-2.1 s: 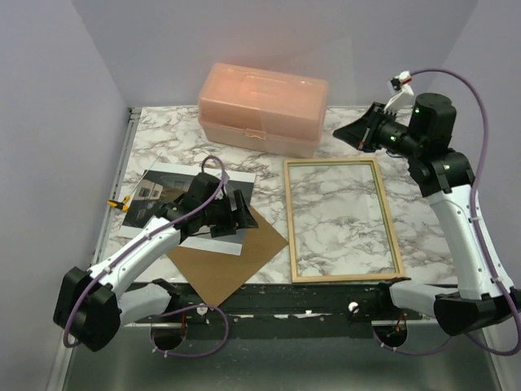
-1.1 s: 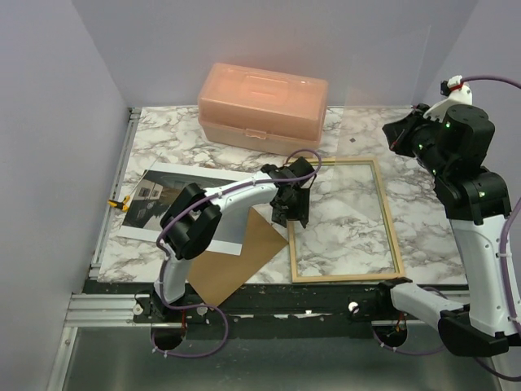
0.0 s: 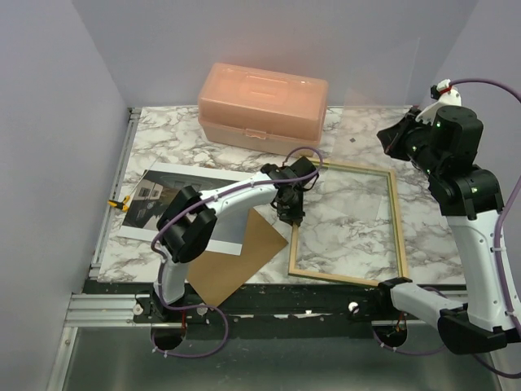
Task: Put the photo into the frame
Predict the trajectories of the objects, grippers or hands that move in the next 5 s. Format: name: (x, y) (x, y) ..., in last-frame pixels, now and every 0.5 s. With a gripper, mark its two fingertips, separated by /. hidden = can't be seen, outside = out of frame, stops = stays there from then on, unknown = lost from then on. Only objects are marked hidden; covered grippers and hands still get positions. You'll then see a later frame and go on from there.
wooden picture frame: (346, 222) (318, 223) (298, 224) (294, 224) stops
clear glazing sheet: (371, 131) (352, 136) (333, 141) (320, 149) (302, 185) (297, 216) (296, 220) (296, 219) stops
robot's left gripper: (295, 224)/(299, 224) (267, 231)/(271, 230) (247, 236)/(251, 236) (235, 232)/(252, 230) (218, 218)/(241, 212) (223, 224)/(238, 221) (231, 232)/(239, 231) (239, 233)/(244, 232) stops
robot's right gripper: (382, 132)/(382, 132) (369, 134)/(369, 134) (352, 138)/(352, 138) (342, 142)/(342, 142) (325, 166)/(325, 166) (317, 192)/(317, 193) (316, 195)/(317, 195) (316, 193)/(316, 193) (315, 188)/(315, 188) stops

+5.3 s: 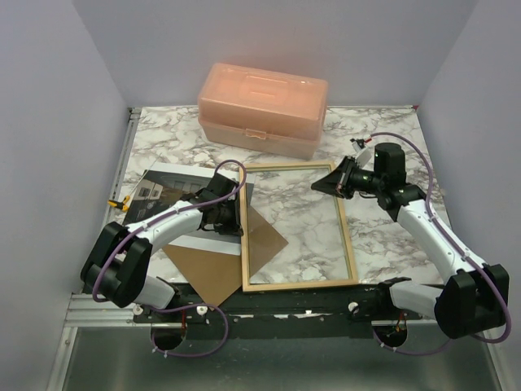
clear glazing sheet: (294, 215) (294, 218) (294, 219) (295, 220) (296, 221) (296, 221) (296, 221) (297, 221) stops
robot's right gripper: (313, 186)/(313, 186) (313, 191)/(313, 191) (313, 193)/(313, 193) (314, 195)/(314, 195) (314, 195)/(314, 195) (314, 196)/(314, 196) (314, 197)/(314, 197) (320, 200)/(320, 200) (320, 204)/(320, 204) (318, 209)/(324, 212) (315, 210)/(331, 216)

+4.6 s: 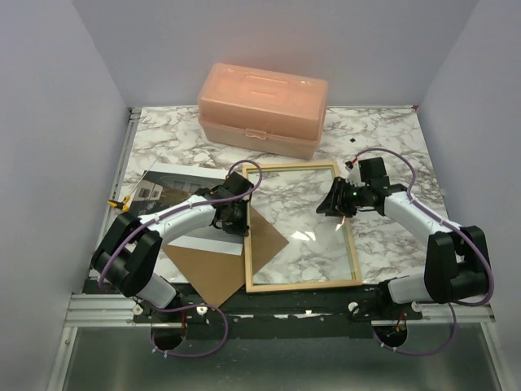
wooden picture frame: (297, 225) (299, 225) (300, 226) (300, 226) (301, 226) (301, 226) (301, 226) (303, 227) (306, 228) (320, 225) (323, 224)
clear glazing sheet: (298, 224) (299, 225) (300, 226) (300, 226) (301, 226) (301, 226) (301, 226) (303, 227) (306, 228) (320, 225) (323, 224)
brown backing board: (210, 236) (211, 236) (212, 236) (212, 236) (212, 236) (212, 236) (212, 236) (212, 236) (212, 236) (219, 234) (222, 233)
robot's left gripper: (246, 234)/(247, 234) (248, 234)/(249, 234) (248, 234)/(249, 234) (248, 234)/(250, 234) (249, 234)/(250, 234) (249, 234)/(250, 234) (249, 234)/(250, 234) (244, 236)/(255, 236) (252, 238)/(262, 237) (267, 234)/(275, 234) (276, 229)/(285, 229)
robot's right gripper: (317, 210)/(326, 213) (315, 211)/(331, 217) (315, 213)/(336, 220) (320, 215)/(344, 221) (322, 215)/(346, 221) (324, 214)/(350, 219) (323, 214)/(348, 219) (317, 211)/(341, 218) (316, 209)/(339, 217) (316, 208)/(339, 216) (314, 204)/(337, 212)

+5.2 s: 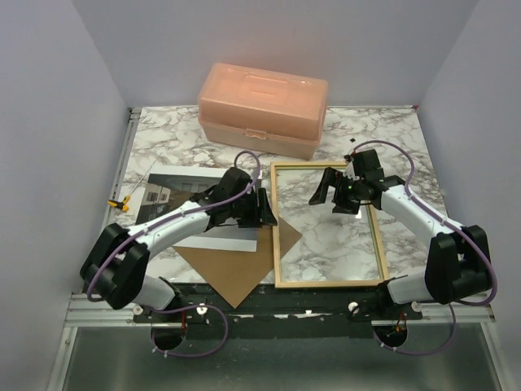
photo print with white back: (203, 208) (203, 208) (203, 208) (203, 208) (203, 208) (203, 208) (198, 209) (191, 209) (199, 206) (235, 226) (243, 232)
robot's left gripper: (263, 225)/(276, 222) (224, 216)/(237, 209) (201, 216)/(217, 210) (198, 215)/(215, 210) (200, 218)/(217, 212) (200, 218)/(217, 213) (200, 218)/(217, 212) (200, 218)/(217, 213) (201, 218)/(218, 213) (204, 218)/(221, 213) (205, 217)/(222, 212)
robot's right gripper: (311, 202)/(332, 210) (290, 191)/(311, 198) (257, 179)/(278, 185) (242, 181)/(263, 187) (244, 181)/(265, 187) (240, 181)/(261, 188) (237, 183)/(252, 191) (239, 185)/(240, 185) (247, 177)/(247, 177) (290, 197)/(291, 197) (310, 209)/(330, 220)

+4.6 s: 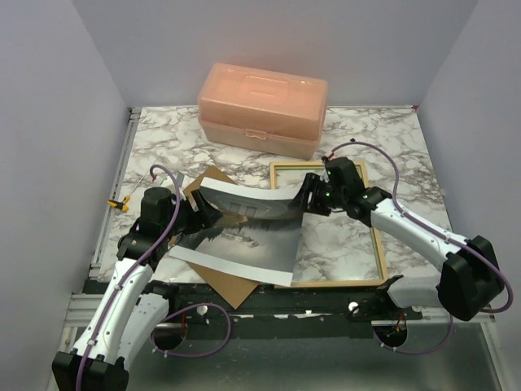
photo print with white back: (243, 231) (243, 232) (243, 234) (244, 232) (283, 156) (316, 123) (328, 146) (314, 163) (298, 187) (291, 208) (290, 212)
robot's left gripper: (204, 218)/(221, 213) (205, 217)/(222, 212) (205, 217)/(222, 213) (205, 218)/(222, 213) (205, 217)/(222, 213) (207, 218)/(223, 213) (208, 219)/(224, 214) (213, 218)/(228, 212) (222, 208)/(237, 200) (231, 231)/(244, 219) (242, 233)/(251, 220)
robot's right gripper: (290, 205)/(303, 208) (309, 209)/(327, 221) (296, 213)/(304, 223) (292, 212)/(293, 213) (311, 142)/(311, 142) (371, 117)/(371, 117) (364, 140)/(364, 140) (332, 176)/(332, 176) (294, 217)/(294, 216) (279, 239)/(284, 236) (270, 243)/(280, 237)

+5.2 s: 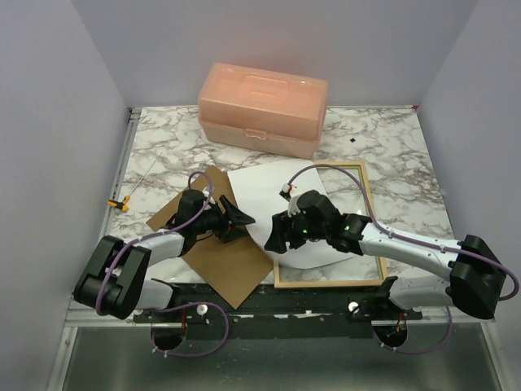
photo print with white back: (290, 215) (291, 220) (292, 219) (295, 219) (300, 219) (305, 220) (311, 220) (319, 220) (327, 221) (331, 221) (332, 221)
robot's left gripper: (247, 230)/(254, 219) (251, 231)/(256, 225) (256, 226)/(256, 225) (256, 216)/(256, 216) (264, 223)/(264, 223) (267, 225)/(267, 225) (273, 218)/(273, 218) (283, 216)/(283, 216) (290, 217)/(290, 217) (294, 216)/(294, 216) (296, 217)/(296, 217)
robot's right gripper: (265, 246)/(279, 239) (259, 230)/(276, 224) (275, 208)/(290, 211) (286, 201)/(302, 206) (292, 196)/(308, 201) (294, 193)/(311, 198) (296, 194)/(314, 199) (298, 192)/(316, 197) stops

